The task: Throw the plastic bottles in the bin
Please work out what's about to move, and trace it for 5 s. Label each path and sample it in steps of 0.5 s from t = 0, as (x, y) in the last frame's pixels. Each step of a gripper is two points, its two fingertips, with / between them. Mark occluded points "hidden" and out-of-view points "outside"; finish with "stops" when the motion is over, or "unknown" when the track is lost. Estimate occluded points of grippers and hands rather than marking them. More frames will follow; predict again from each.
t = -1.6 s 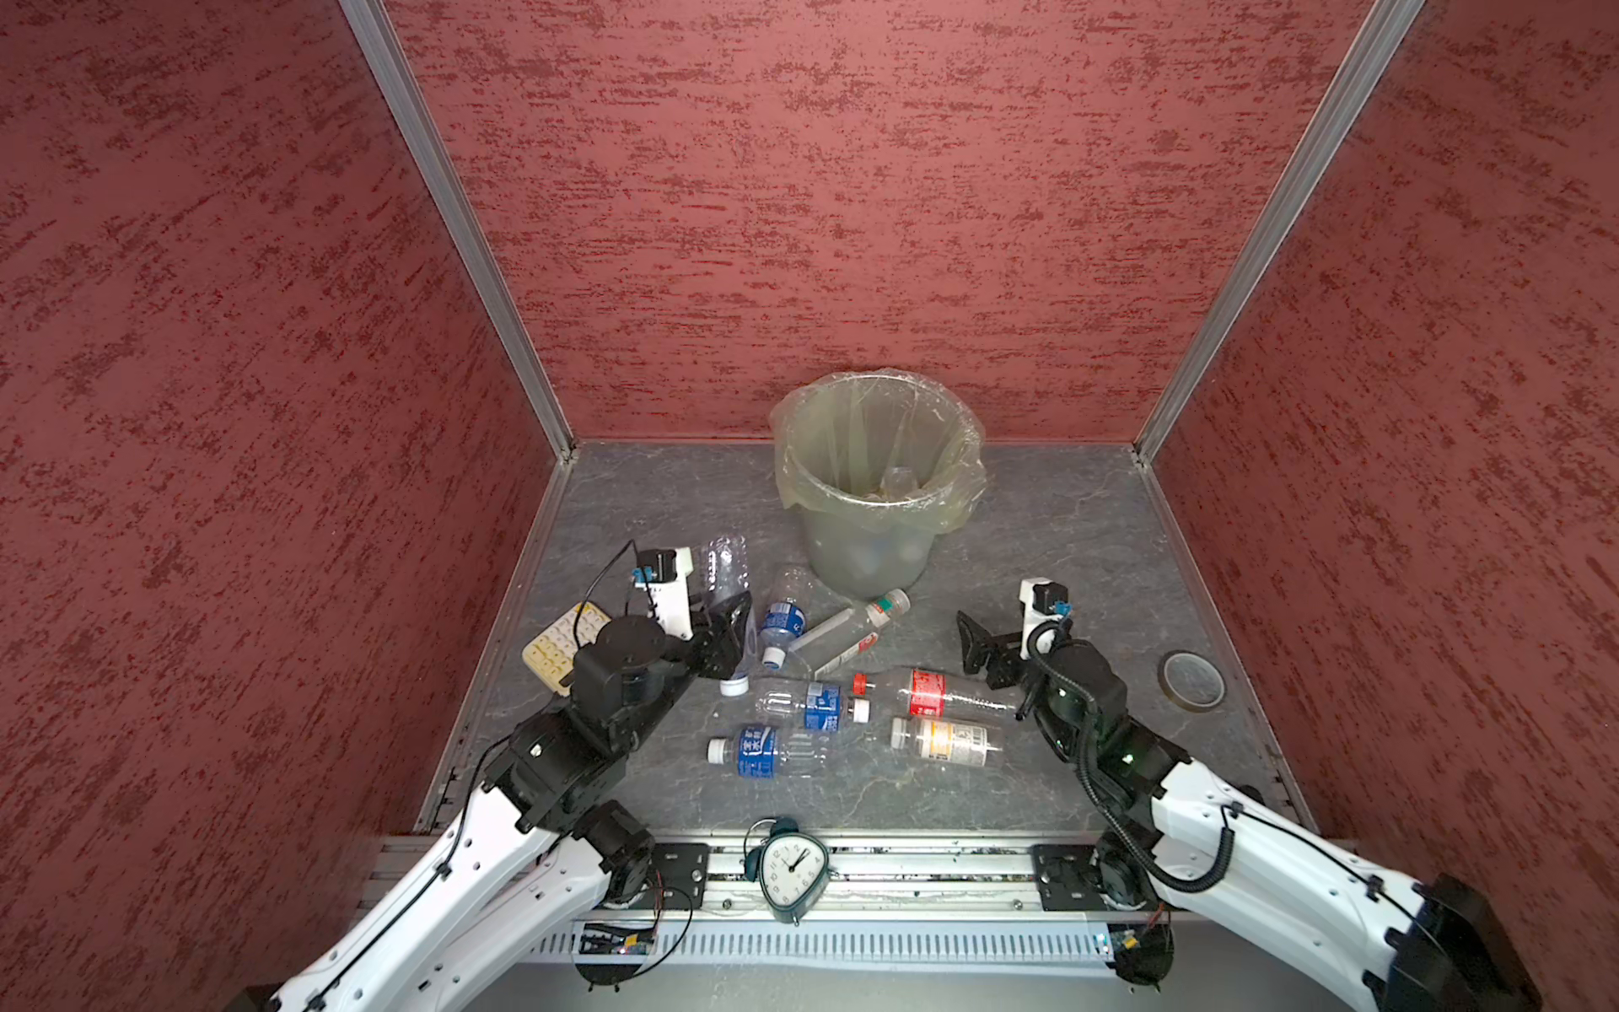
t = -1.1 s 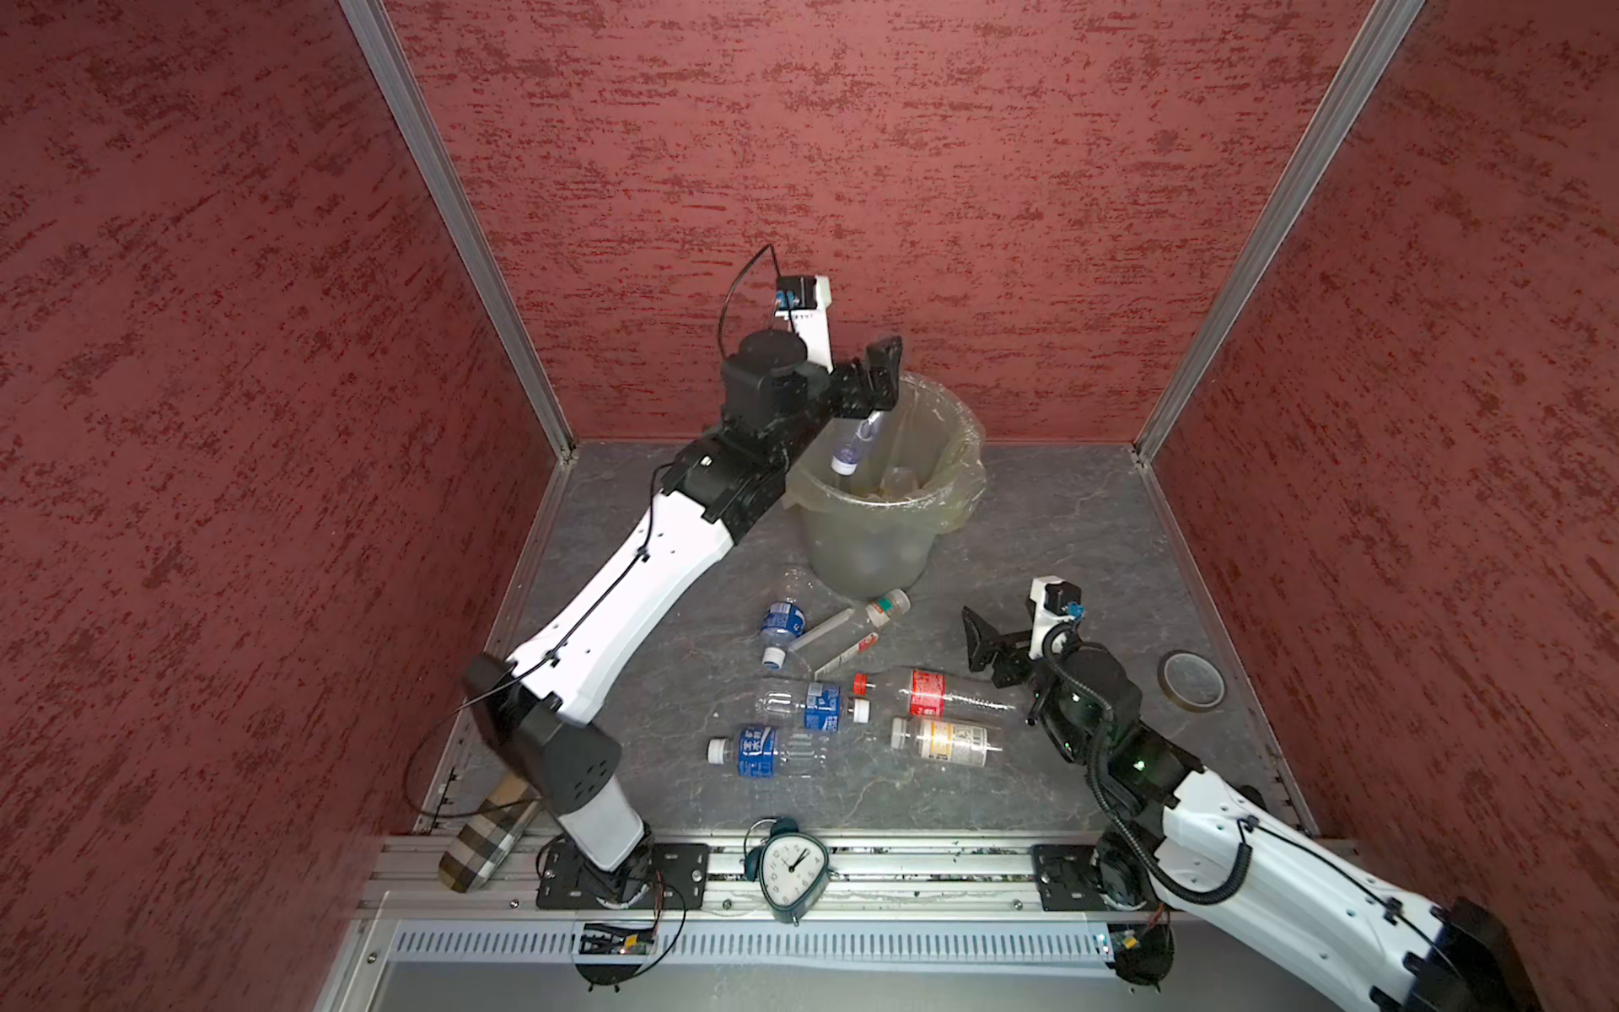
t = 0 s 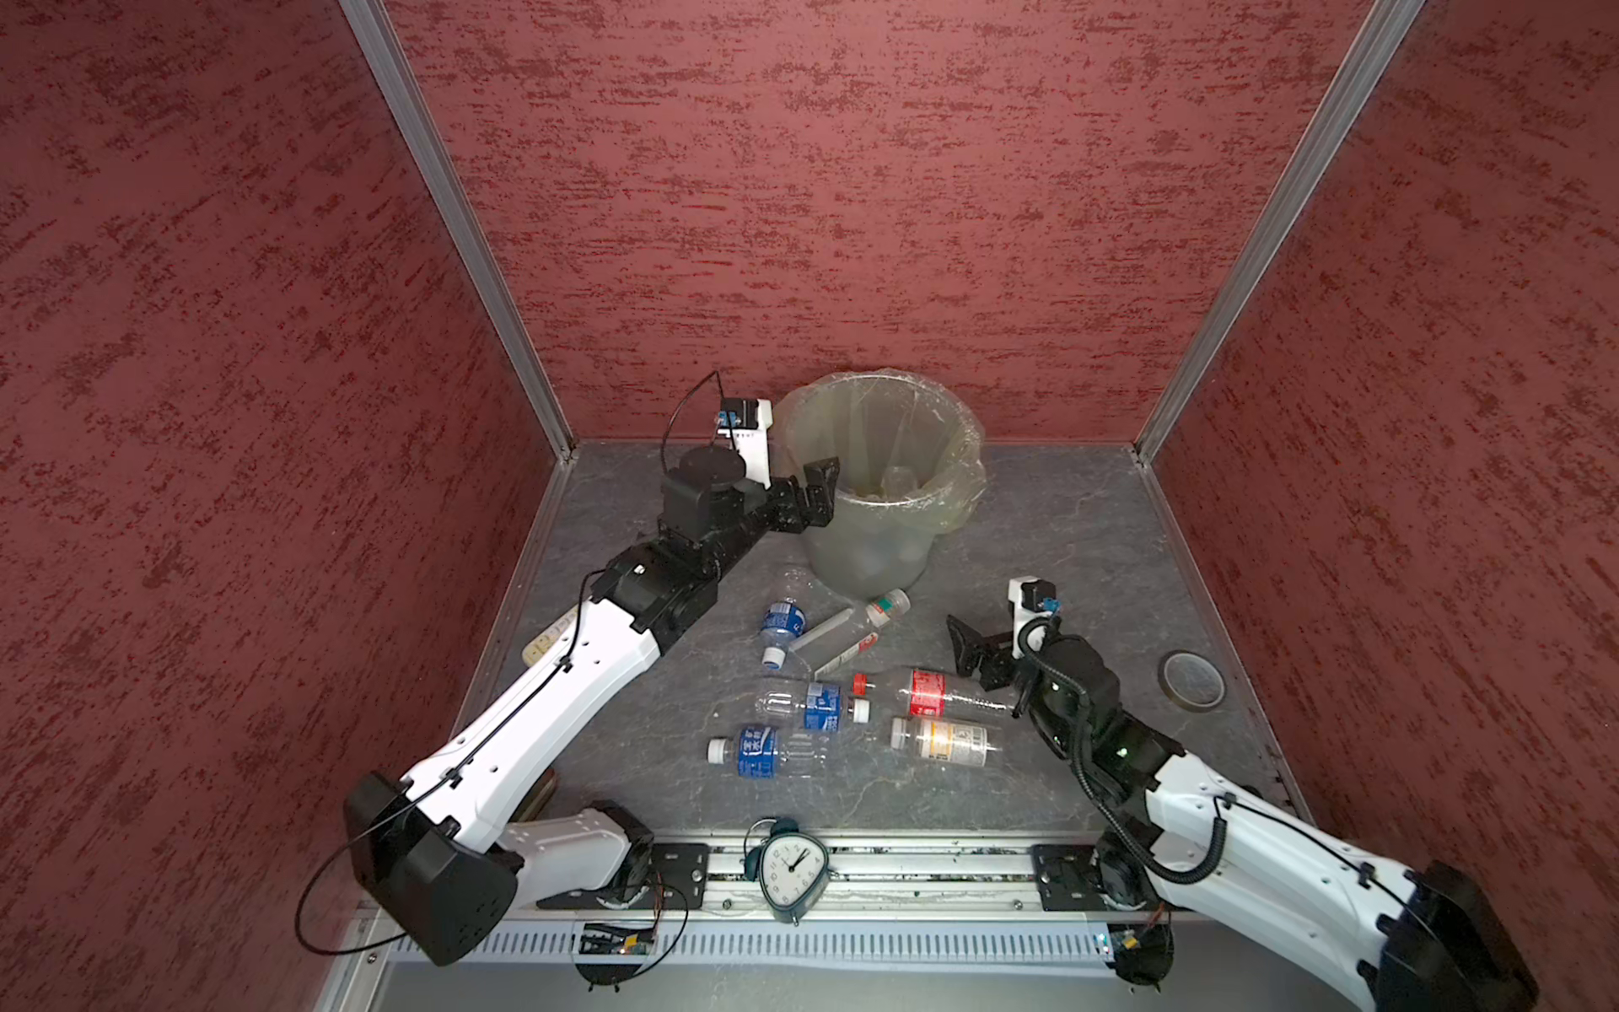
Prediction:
yellow-label bottle: (946, 741) (946, 741) (946, 741) (946, 741) (946, 742) (944, 743) (942, 744) (937, 744) (932, 744) (943, 736) (956, 705)
robot's left gripper: (768, 458)/(835, 462) (742, 532)/(807, 538) (727, 614)/(789, 620) (722, 639)/(783, 644) stops
robot's right gripper: (950, 618)/(1008, 605) (946, 621)/(1004, 607) (930, 607)/(987, 594) (924, 646)/(984, 632) (915, 719)/(976, 696) (909, 747)/(968, 719) (908, 761)/(966, 729) (913, 763)/(961, 736) (918, 763)/(952, 742) (913, 749)/(945, 729) (918, 720)/(952, 701)

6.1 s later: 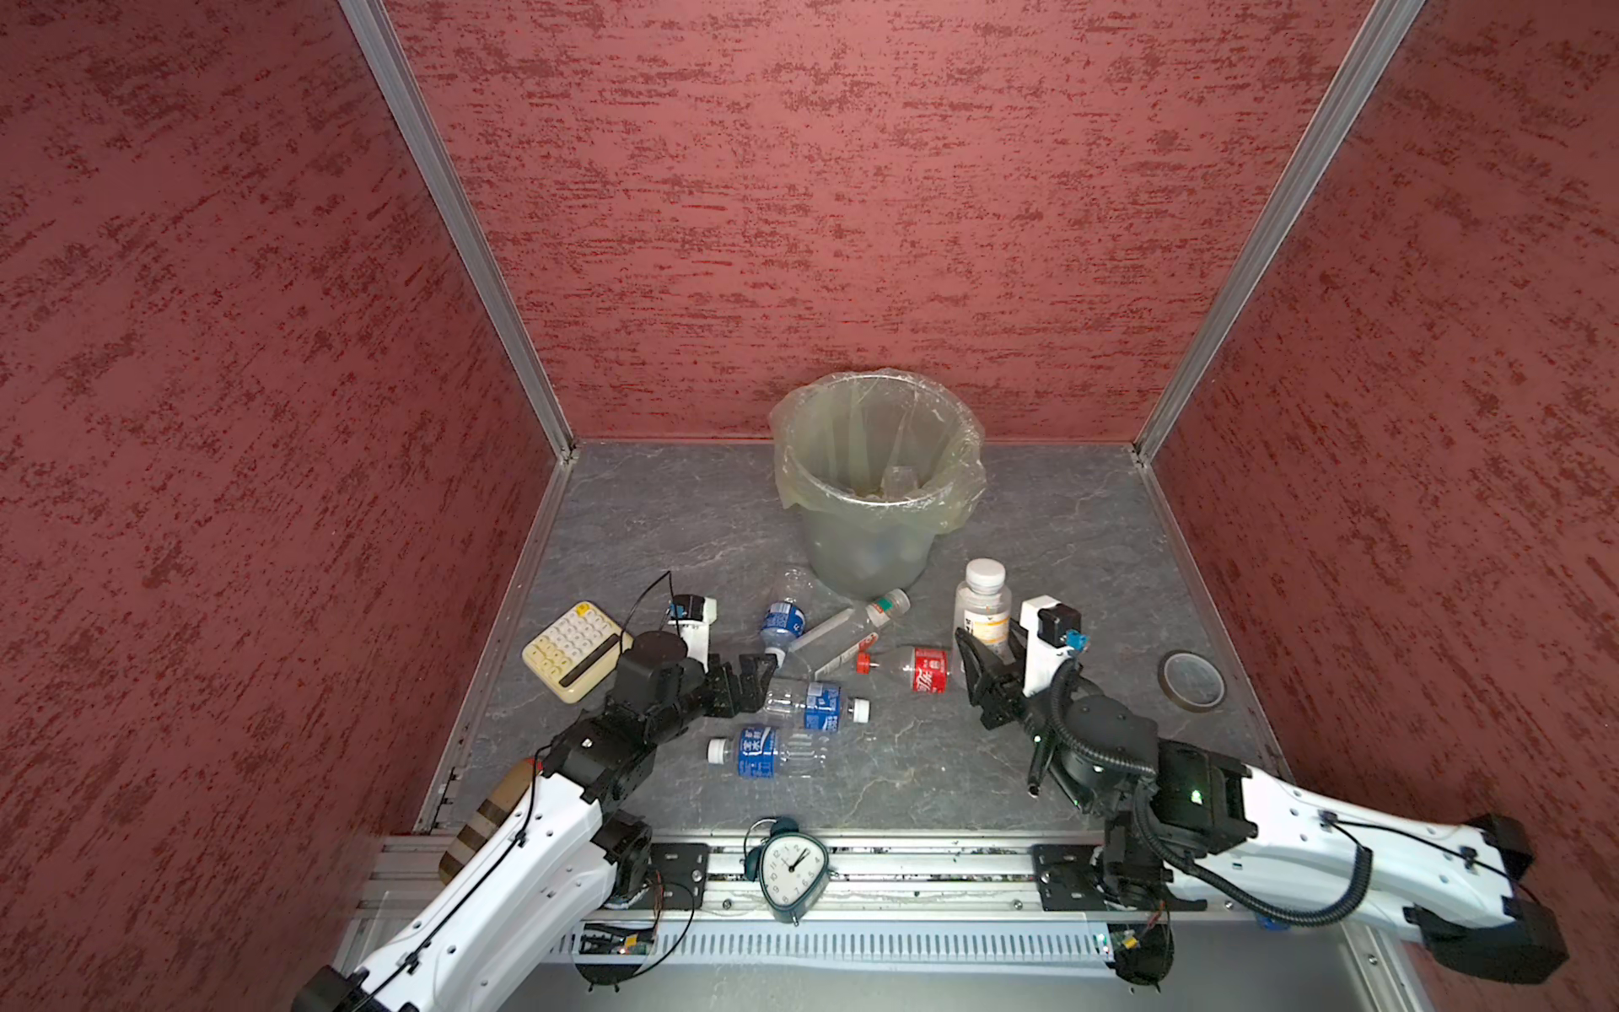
robot's left gripper: (721, 658)/(775, 660) (718, 659)/(772, 662) (715, 660)/(768, 662) (715, 666)/(769, 666) (726, 662)/(782, 667) (736, 620)/(796, 621) (749, 596)/(803, 598) (759, 592)/(806, 592) (760, 601)/(804, 601) (757, 607)/(798, 607) (753, 611)/(784, 610)
robot's right gripper: (958, 635)/(996, 622) (933, 374)/(981, 375) (908, 373)/(978, 369) (949, 458)/(1017, 453) (977, 566)/(1041, 563) (981, 581)/(1043, 580) stops

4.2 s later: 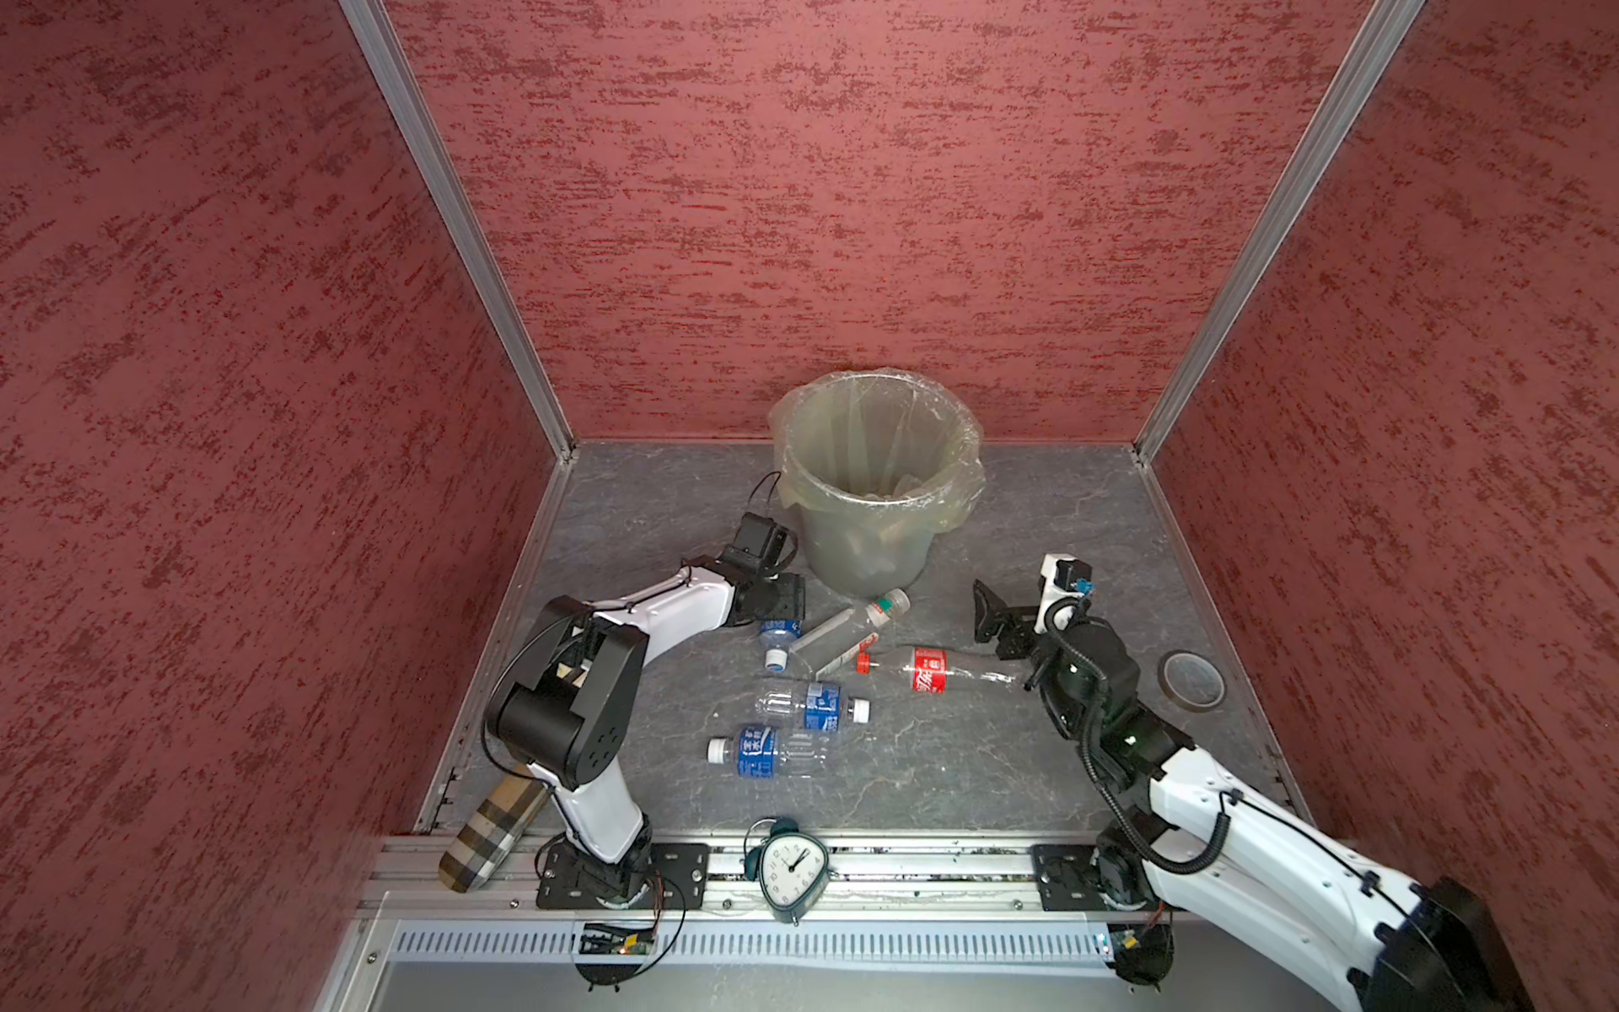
blue-label bottle: (782, 620) (774, 625) (758, 619) (746, 617) (744, 614) (737, 599) (858, 430) (855, 468) stops
robot's left gripper: (758, 601)/(800, 600) (759, 609)/(794, 609) (744, 604)/(775, 603) (727, 595)/(759, 595) (732, 611)/(764, 615) (722, 595)/(756, 601) (822, 365)/(888, 370) (794, 378)/(859, 383) (755, 506)/(817, 511) (725, 608)/(783, 612) (718, 636)/(775, 638)
robot's right gripper: (978, 582)/(1039, 580) (977, 583)/(1038, 581) (976, 582)/(1037, 580) (972, 583)/(1033, 580) (968, 584)/(1028, 580) (967, 584)/(1027, 580) (967, 584)/(1026, 580) (959, 587)/(1016, 580) (950, 582)/(1009, 580) (954, 605)/(1012, 610) (952, 634)/(1007, 641)

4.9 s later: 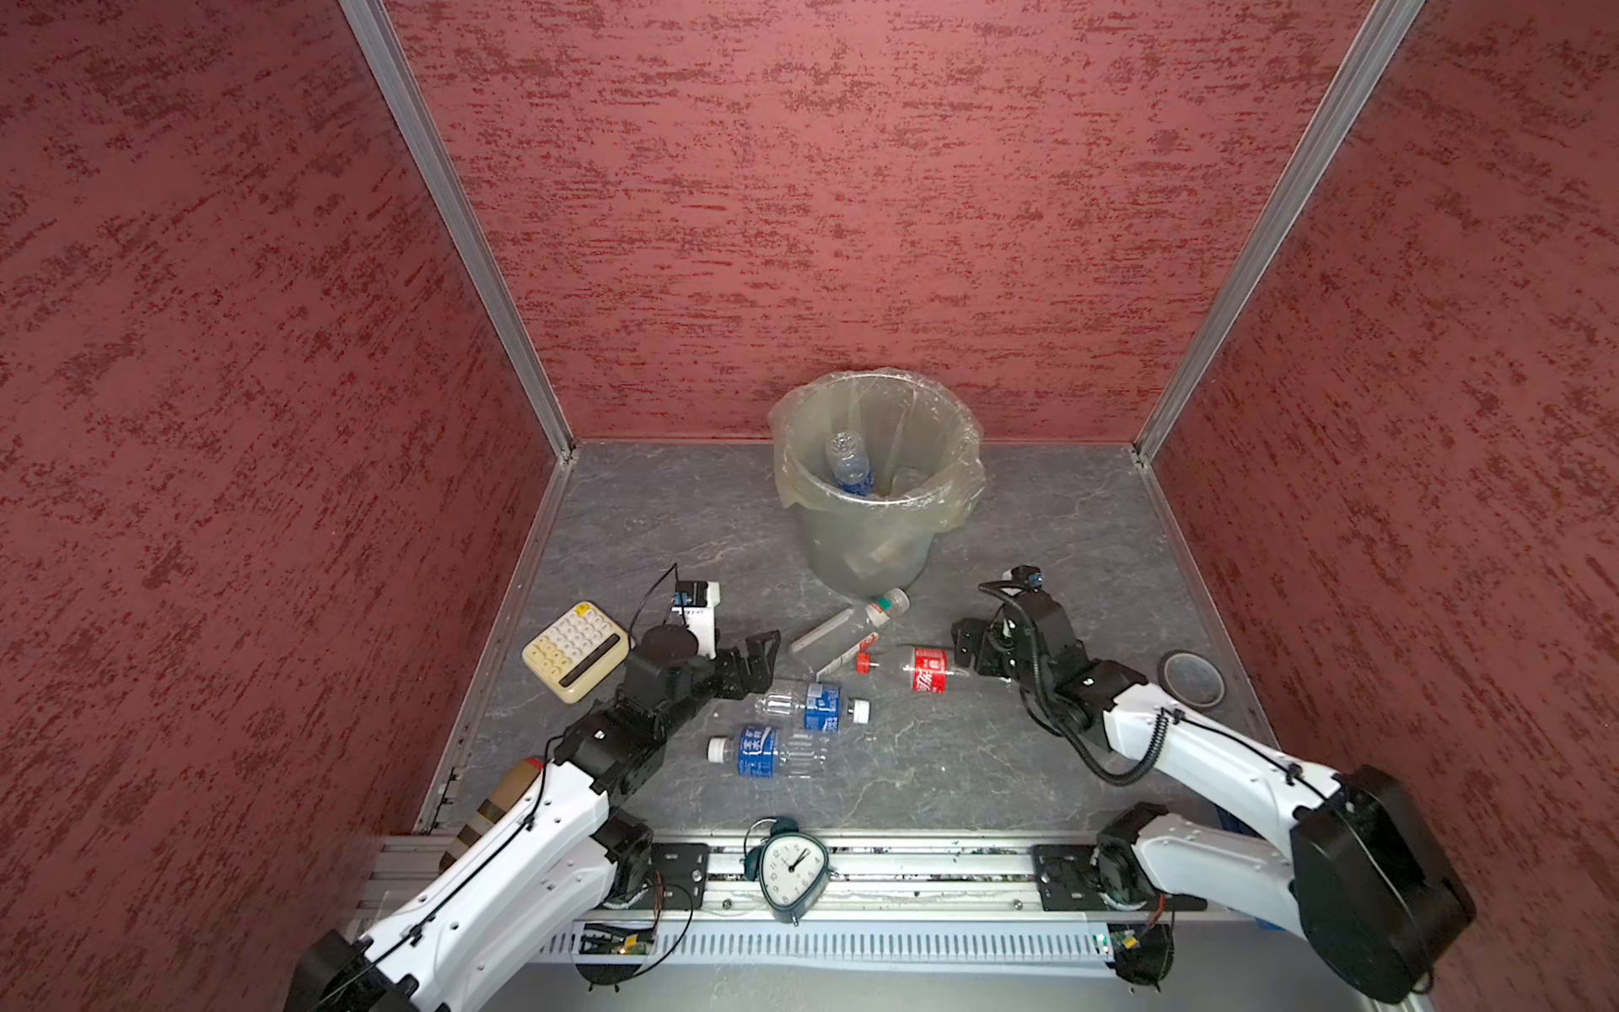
red-label cola bottle: (939, 668) (936, 673) (923, 686) (912, 699) (907, 704) (902, 706) (902, 704) (931, 668) (961, 632) (965, 523) (961, 387)
robot's right gripper: (954, 628)/(1010, 634) (949, 649)/(1001, 655) (935, 682)/(986, 682) (904, 710)/(955, 695) (894, 728)/(936, 706) (894, 730)/(929, 708) (896, 731)/(924, 712) (907, 705)/(933, 688) (946, 655)/(974, 644) (971, 628)/(998, 619) (956, 498)/(990, 493)

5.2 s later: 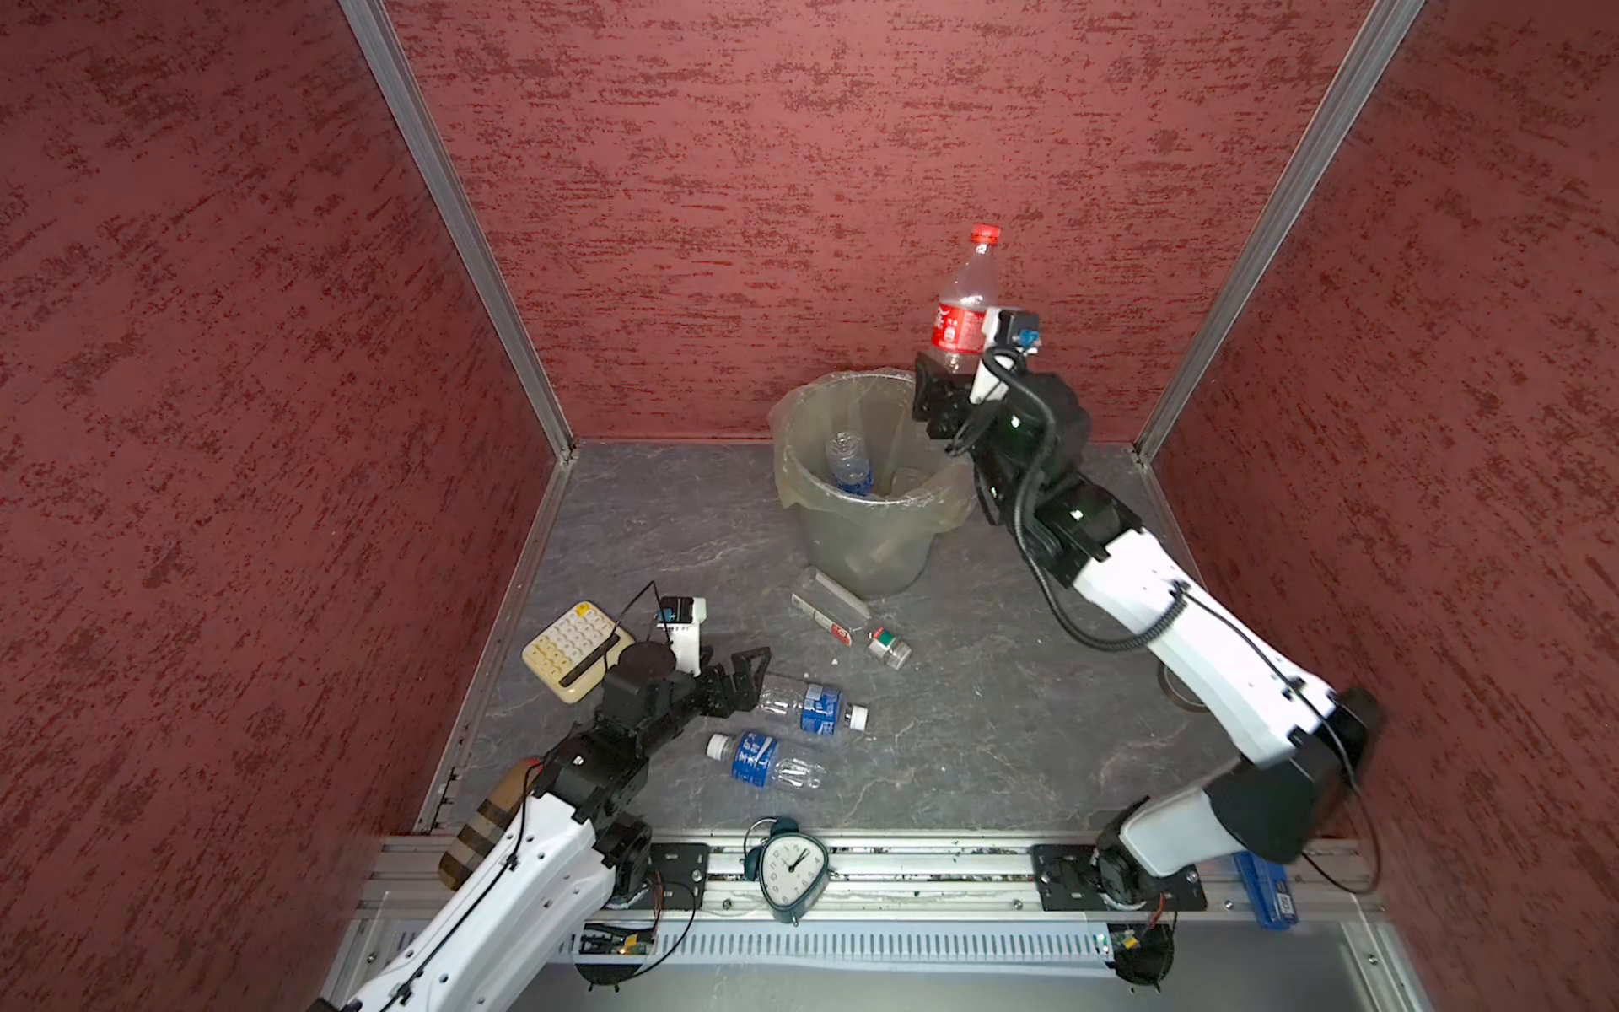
red-label cola bottle: (959, 324) (893, 403) (840, 466) stops
robot's left gripper: (713, 649)/(768, 653) (707, 651)/(761, 652) (706, 655)/(760, 656) (706, 660)/(763, 662) (714, 660)/(773, 664) (741, 644)/(803, 650) (775, 629)/(835, 626) (786, 624)/(844, 614) stops
robot's right gripper: (922, 356)/(982, 357) (930, 368)/(998, 368) (956, 421)/(1025, 419) (971, 498)/(1036, 497) (973, 559)/(1034, 558) (963, 571)/(1021, 570) (921, 587)/(971, 587) (902, 604)/(950, 601) (871, 631)/(917, 618) (868, 622)/(916, 608) (889, 608)/(939, 598)

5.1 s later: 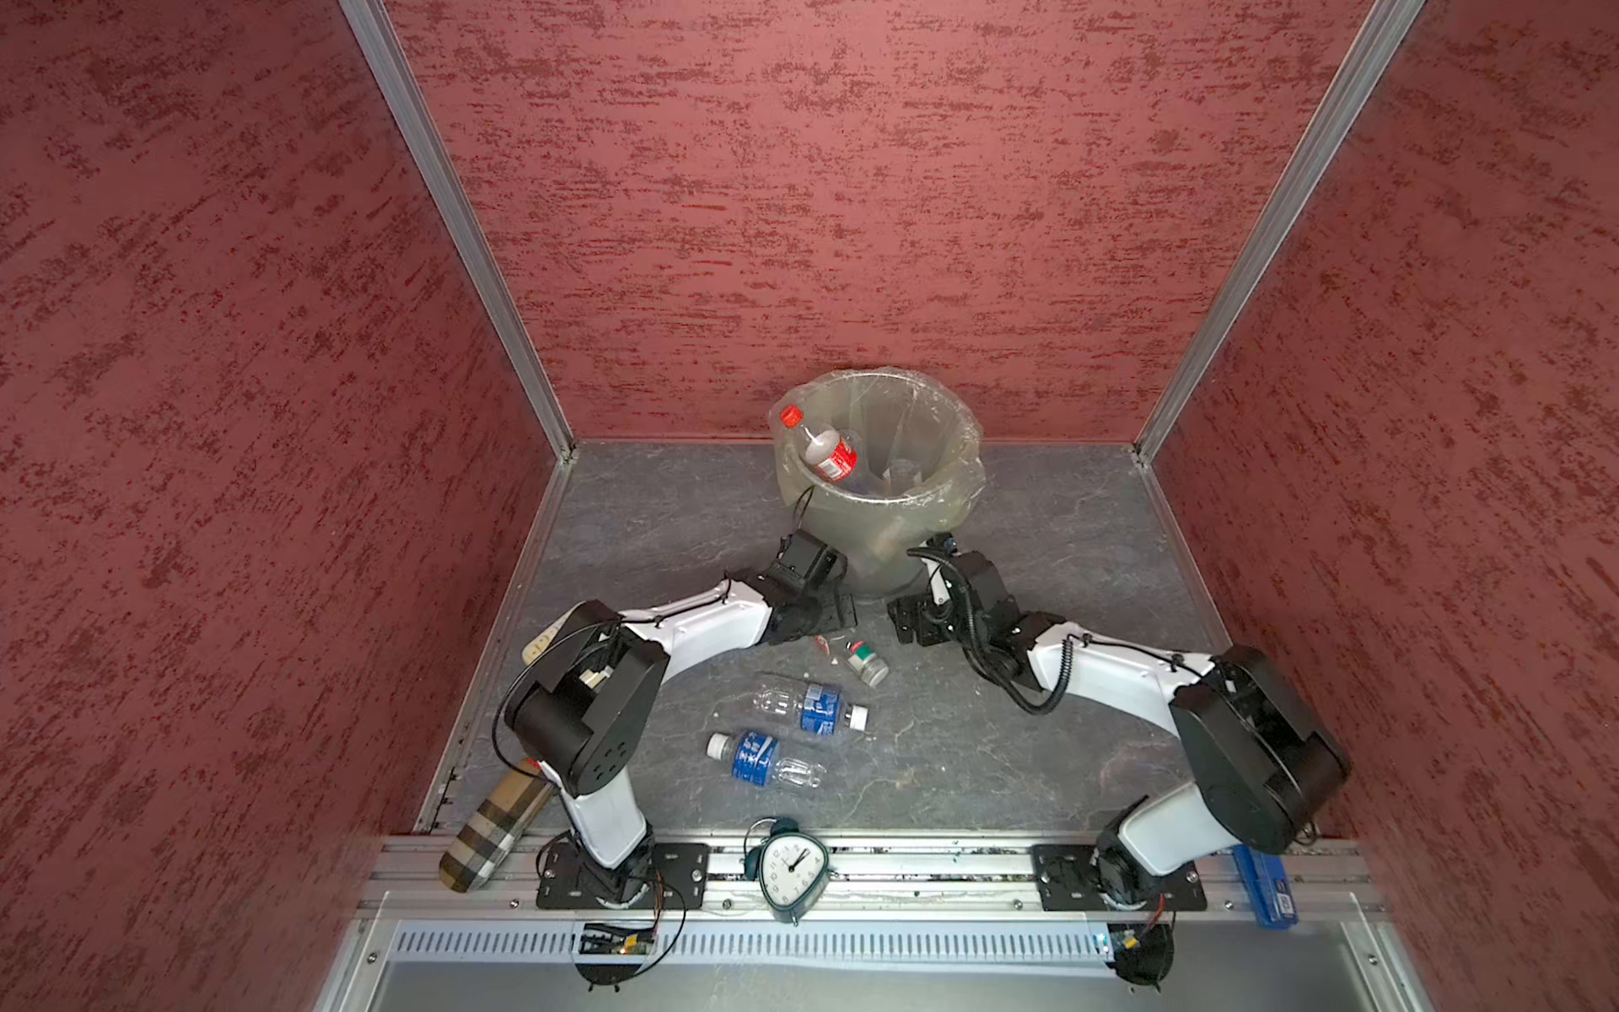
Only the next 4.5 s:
square clear bottle with green neck: (832, 627) (822, 627) (815, 632) (803, 620) (784, 607) (754, 583) (807, 511) (860, 439) (883, 450) (895, 476)
robot's left gripper: (796, 622)/(849, 611) (794, 626)/(838, 612) (794, 630)/(832, 616) (793, 616)/(824, 602) (772, 598)/(802, 587) (726, 600)/(761, 601) (721, 624)/(758, 634) (820, 373)/(885, 379) (806, 356)/(873, 362) (753, 476)/(814, 479)
robot's right gripper: (889, 608)/(939, 597) (890, 606)/(940, 595) (891, 606)/(940, 596) (891, 606)/(940, 596) (893, 609)/(942, 598) (905, 596)/(956, 585) (921, 625)/(972, 615) (922, 629)/(973, 620) (922, 629)/(974, 619) (875, 657)/(923, 627)

